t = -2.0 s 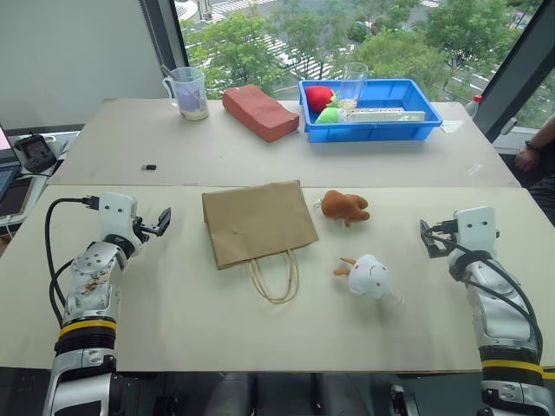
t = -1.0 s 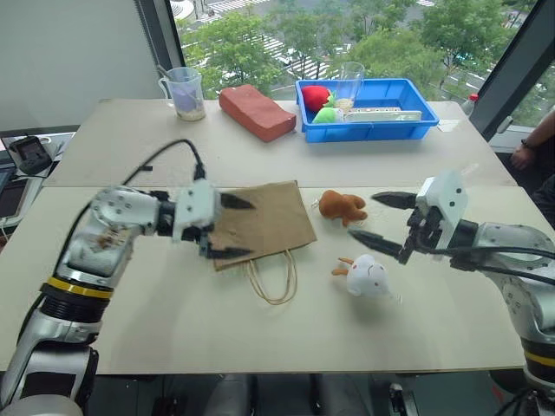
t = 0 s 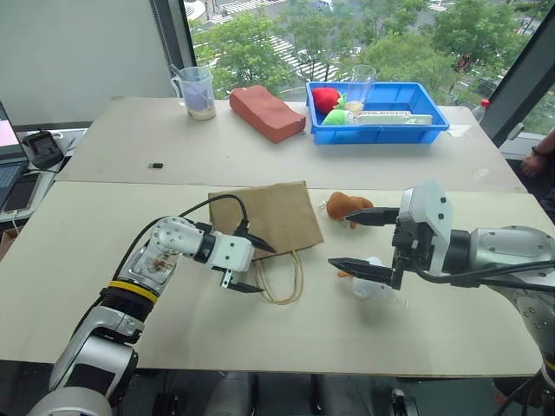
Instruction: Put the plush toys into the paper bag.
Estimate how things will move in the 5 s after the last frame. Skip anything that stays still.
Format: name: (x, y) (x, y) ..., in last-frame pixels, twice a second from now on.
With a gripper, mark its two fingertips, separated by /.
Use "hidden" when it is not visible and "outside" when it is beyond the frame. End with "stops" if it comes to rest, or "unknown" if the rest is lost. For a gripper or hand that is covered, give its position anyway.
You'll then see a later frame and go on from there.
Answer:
brown paper bag: (261, 225) (265, 225) (263, 220) (261, 217) (254, 211) (245, 199) (246, 194) (246, 188) (248, 187) (249, 191) (251, 194)
white plush toy: (367, 276) (367, 276) (367, 276) (367, 276) hidden hidden hidden (367, 276) (361, 266) (352, 249) (326, 213)
left gripper: (277, 252)/(265, 290) (284, 272)/(280, 278) (282, 231)/(280, 236) (282, 203)/(282, 207) (281, 178)/(281, 182) (262, 125)/(263, 129) (262, 128)/(263, 132) (263, 132)/(264, 135) (261, 143)/(262, 147) (262, 149)/(263, 153) (265, 154)/(265, 158)
right gripper: (344, 218)/(328, 260) (345, 220)/(328, 262) (335, 229)/(317, 263) (290, 227)/(281, 237) (275, 219)/(265, 227) (273, 218)/(263, 229) (281, 206)/(267, 218) (288, 194)/(271, 208) (323, 197)/(305, 213) (338, 220)/(327, 231) (329, 220)/(323, 224)

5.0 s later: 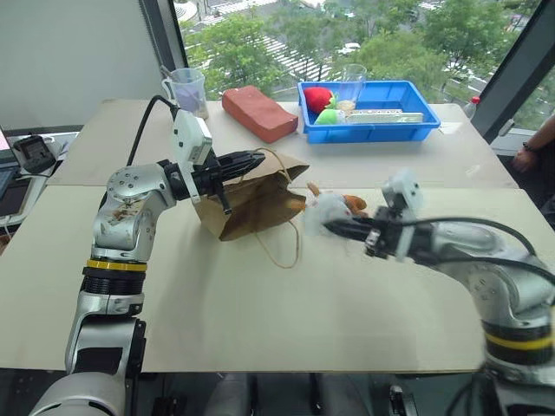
brown paper bag: (251, 194) (247, 195) (244, 198) (242, 195) (240, 199) (238, 200) (235, 199) (227, 205) (224, 212) (225, 212) (233, 206)
white plush toy: (326, 213) (281, 201) (254, 198) (246, 203) (247, 208) (245, 210) (245, 210) (245, 213) (241, 221) (240, 222) (246, 216)
brown plush toy: (344, 207) (344, 207) (344, 207) (343, 206) (332, 204) (295, 204) (257, 192) (258, 192) (254, 199) (251, 199) (255, 193)
left gripper: (265, 154)/(265, 158) (273, 153)/(273, 157) (276, 153)/(277, 157) (264, 152)/(264, 155) (261, 157)/(261, 161) (263, 158)/(264, 161) (268, 159)/(269, 162) (273, 162)/(274, 166) (272, 163)/(273, 167) (273, 163)/(274, 167) (273, 158)/(274, 161)
right gripper: (329, 220)/(323, 224) (281, 203)/(273, 213) (282, 186)/(257, 208) (346, 202)/(324, 224) (344, 200)/(327, 215) (308, 204)/(299, 214) (267, 194)/(263, 199) (264, 191)/(258, 198) (271, 191)/(254, 211) (294, 230)/(279, 258) (303, 228)/(294, 244)

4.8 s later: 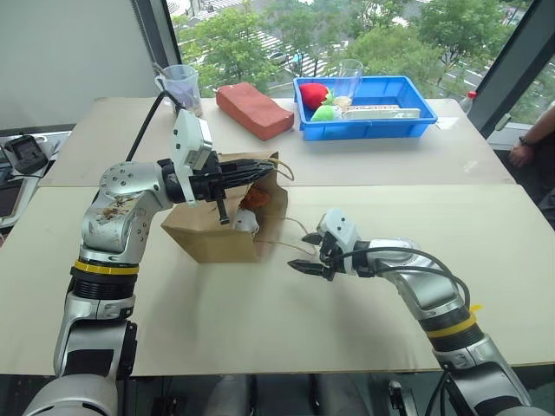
brown paper bag: (228, 210) (239, 201) (261, 208) (278, 215) (280, 214) (285, 213) (287, 210) (288, 211) (284, 211) (290, 211) (300, 234)
white plush toy: (242, 220) (252, 211) hidden hidden hidden hidden hidden hidden hidden hidden hidden
left gripper: (273, 164)/(274, 167) (273, 148)/(274, 152) (279, 146)/(280, 149) (280, 149)/(282, 155) (232, 144)/(248, 181) (219, 198)/(230, 236) (232, 189)/(247, 225) (224, 183)/(243, 216) (249, 198)/(268, 232) (263, 211)/(269, 219) (270, 221)/(272, 239)
right gripper: (301, 239)/(287, 263) (306, 211)/(304, 215) (287, 199)/(284, 202) (275, 188)/(269, 195) (296, 179)/(282, 222) (304, 152)/(298, 201) (293, 140)/(284, 193) (297, 137)/(288, 190) (287, 145)/(279, 198) (288, 143)/(280, 196) (324, 156)/(319, 208)

